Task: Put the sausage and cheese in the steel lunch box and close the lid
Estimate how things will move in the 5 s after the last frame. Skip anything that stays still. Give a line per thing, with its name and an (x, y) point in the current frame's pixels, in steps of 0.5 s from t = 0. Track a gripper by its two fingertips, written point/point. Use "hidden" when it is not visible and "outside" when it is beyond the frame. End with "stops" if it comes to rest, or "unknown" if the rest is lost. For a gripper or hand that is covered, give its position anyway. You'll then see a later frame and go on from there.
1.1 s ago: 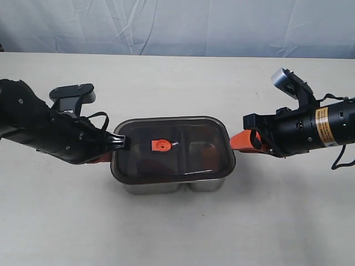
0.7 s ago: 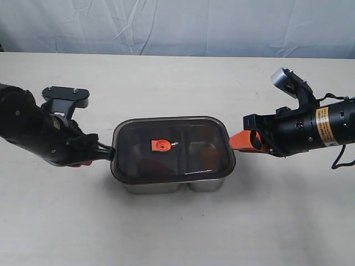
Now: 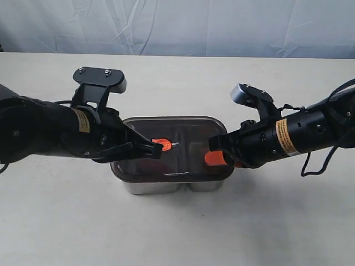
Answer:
robot's left gripper: (144, 145)/(145, 145) (147, 138)/(147, 138) (139, 151)/(139, 151) (136, 172)/(136, 172) (138, 149)/(139, 149) (84, 66)/(85, 66) outside outside outside stops
robot's right gripper: (206, 163)/(206, 163) (209, 140)/(209, 140) (206, 127)/(206, 127) (205, 128)/(205, 128) (207, 123)/(207, 123) (239, 80)/(239, 80) (312, 88)/(312, 88) (316, 87)/(316, 87) (326, 71)/(326, 71) outside outside

